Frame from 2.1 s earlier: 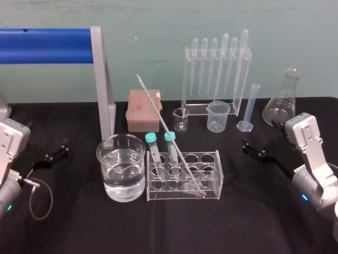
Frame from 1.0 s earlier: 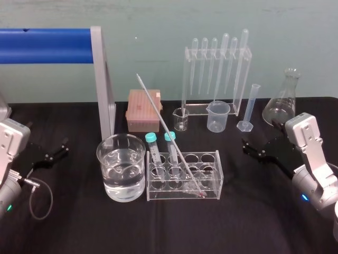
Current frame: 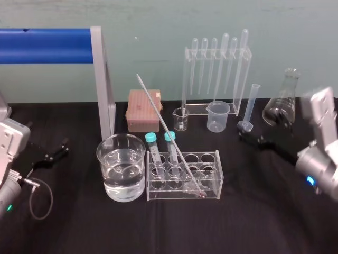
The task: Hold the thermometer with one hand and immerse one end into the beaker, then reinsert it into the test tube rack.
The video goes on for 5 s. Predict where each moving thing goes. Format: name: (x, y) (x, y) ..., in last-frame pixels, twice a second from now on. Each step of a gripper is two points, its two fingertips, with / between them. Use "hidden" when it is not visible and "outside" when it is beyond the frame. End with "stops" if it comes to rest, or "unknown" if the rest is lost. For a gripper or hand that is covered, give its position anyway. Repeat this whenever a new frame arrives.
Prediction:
glass thermometer: (170, 135) (170, 135) (170, 135) (170, 135) (170, 135) (170, 135) (170, 135) (169, 105) (169, 67) (165, 41) (148, 68)
robot's right gripper: (238, 127)/(265, 113) (191, 103)/(211, 87) (147, 113)/(167, 94) (134, 118)/(154, 99) (133, 113)/(154, 94) (136, 110)/(150, 97) (143, 106)/(147, 102) (147, 92)/(149, 90) (177, 41)/(178, 40) outside (97, 6)/(99, 5)

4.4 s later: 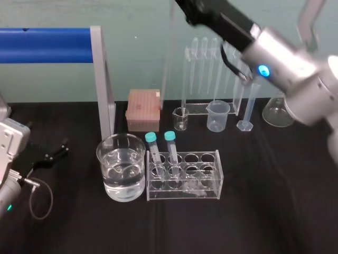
glass thermometer: (168, 36) (151, 62) (134, 89) (116, 115) (115, 119) (115, 122) (114, 123) stops
robot's right gripper: outside outside (94, 56)/(95, 54) (97, 80)/(99, 78) (95, 87)/(97, 85) (96, 89)/(97, 88) (95, 91)/(96, 89) stops

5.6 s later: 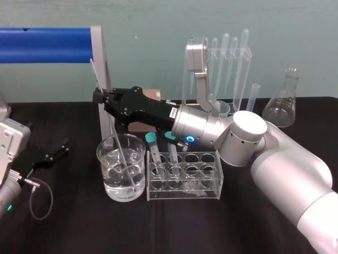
glass thermometer: (112, 125) (113, 125) (113, 126) (112, 126) (112, 127) (112, 127) (114, 94) (116, 60) (134, 12) (166, 59) (189, 97)
robot's right gripper: (93, 93)/(95, 91) (94, 93)/(95, 91) (94, 94)/(95, 92) (93, 94)/(94, 93) (93, 95)/(94, 93) (93, 95)/(94, 94) (93, 95)/(95, 93) (92, 75)/(94, 73) outside (180, 19)/(182, 18) (176, 64)/(178, 63)

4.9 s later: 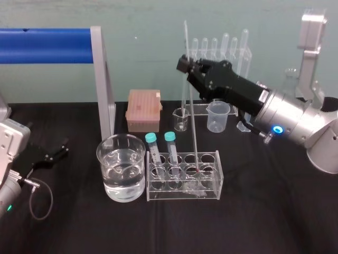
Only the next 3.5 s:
glass thermometer: (191, 96) (182, 102) (175, 120) (174, 128) (174, 130) (171, 135) stops
robot's right gripper: (179, 59)/(181, 57) (168, 67)/(169, 65) (158, 86)/(159, 85) (155, 97)/(156, 96) (154, 99)/(156, 97) (149, 101)/(157, 93) (149, 87)/(165, 71) (210, 61)/(237, 49)

